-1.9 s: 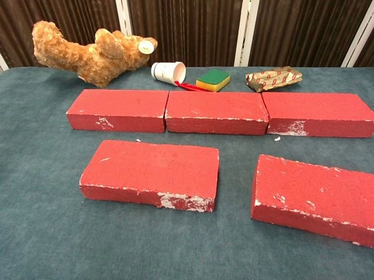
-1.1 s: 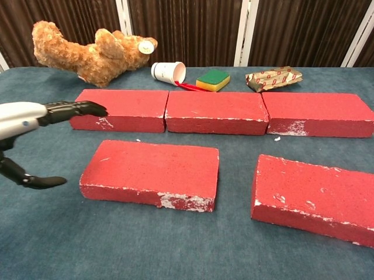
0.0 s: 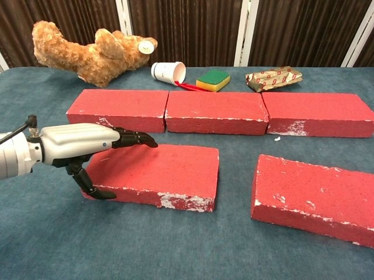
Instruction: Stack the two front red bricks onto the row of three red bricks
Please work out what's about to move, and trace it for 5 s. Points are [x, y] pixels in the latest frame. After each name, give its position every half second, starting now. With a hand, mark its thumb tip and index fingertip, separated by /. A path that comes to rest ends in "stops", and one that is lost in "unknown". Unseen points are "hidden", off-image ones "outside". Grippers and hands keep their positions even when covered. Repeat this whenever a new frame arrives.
red brick with large white chipped patch: [151, 174] [151, 173] [154, 171] [156, 170] [157, 169] [153, 149] [153, 94] [172, 80] [183, 87] [181, 90] [176, 94]
left robot hand: [116, 197]/[157, 146] [118, 196]/[160, 149] [123, 191]/[162, 145] [128, 188]/[165, 143] [132, 188]/[168, 142] [130, 171]/[164, 122] [136, 112]/[159, 70] [157, 94]/[175, 59] [167, 101]/[187, 66] [165, 104]/[185, 70] [161, 106]/[181, 74]

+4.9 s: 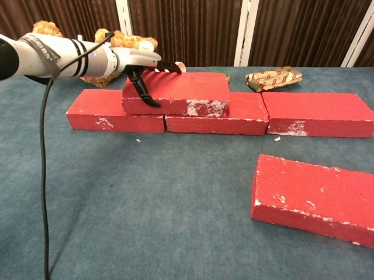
red brick with small white chips: [326, 201] [326, 201] [326, 201] [326, 201] [325, 197] [325, 193] [324, 187] [318, 120] [314, 51] [309, 78] [294, 88]
left robot hand: [161, 106]/[181, 73] [162, 107]/[182, 74] [147, 101]/[168, 54] [29, 160]/[63, 105] [0, 191]/[22, 132] [0, 197]/[18, 137] [0, 199]/[14, 140] outside outside outside outside
right robot hand: outside outside outside [373, 207]/[355, 134] [365, 232]/[324, 151] [353, 234]/[311, 157] [345, 224]/[308, 154] [333, 151]/[302, 89] [323, 76]/[296, 23] [318, 98]/[294, 55] [305, 106]/[277, 66]

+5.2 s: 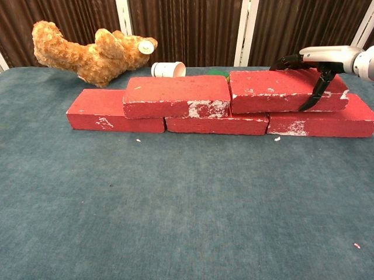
right robot hand: [299, 110]/[270, 70] [293, 114]/[264, 73] [292, 111]/[264, 71] [293, 114]/[264, 70] [294, 116]/[265, 72] [295, 118]/[266, 75] [296, 117]/[269, 74] [310, 97]/[292, 54] [373, 62]/[363, 35] [363, 98]/[356, 85] [345, 99]/[337, 88]

